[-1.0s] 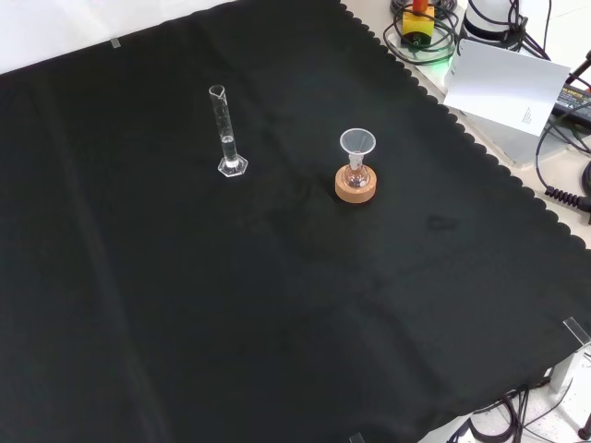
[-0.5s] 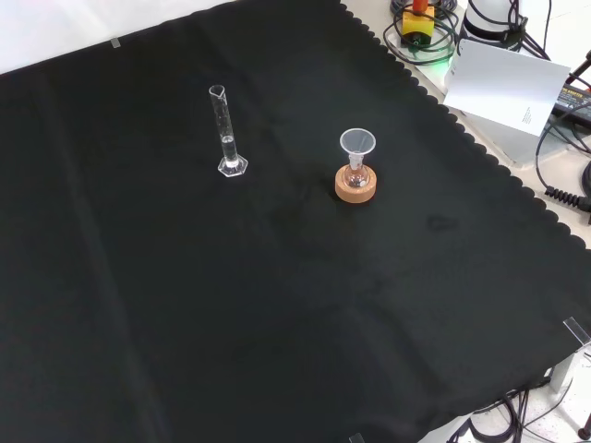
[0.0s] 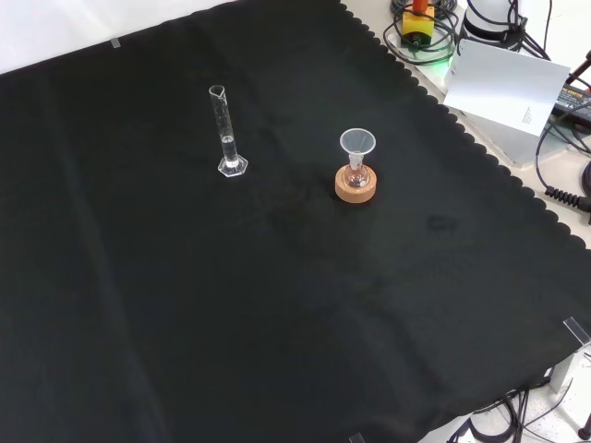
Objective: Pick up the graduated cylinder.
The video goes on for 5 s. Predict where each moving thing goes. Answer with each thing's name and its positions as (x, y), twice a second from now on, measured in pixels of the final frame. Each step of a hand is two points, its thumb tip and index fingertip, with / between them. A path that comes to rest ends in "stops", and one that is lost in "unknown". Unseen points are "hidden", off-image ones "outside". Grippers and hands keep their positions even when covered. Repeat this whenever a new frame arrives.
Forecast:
white five-fingered robot hand: outside outside outside (254, 18)/(199, 4) (243, 27)/(182, 10) outside (228, 26)/(169, 8) (242, 68)/(181, 55) (250, 103)/(188, 92) (246, 114)/(187, 105) (246, 124)/(189, 118)

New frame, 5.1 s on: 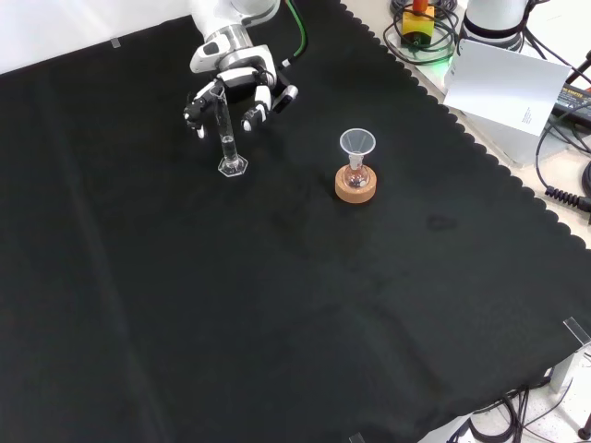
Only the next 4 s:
glass graduated cylinder: (226, 133) (226, 133) (226, 133) (226, 133) (226, 133) (224, 131) (223, 129) (226, 126) (223, 106)
white five-fingered robot hand: (247, 126)/(190, 120) (245, 130)/(193, 125) (242, 131)/(194, 127) (239, 132)/(196, 130) (236, 132)/(196, 131) (233, 131)/(199, 130) (231, 130)/(201, 128) (235, 128)/(207, 127) (235, 113)/(208, 113)

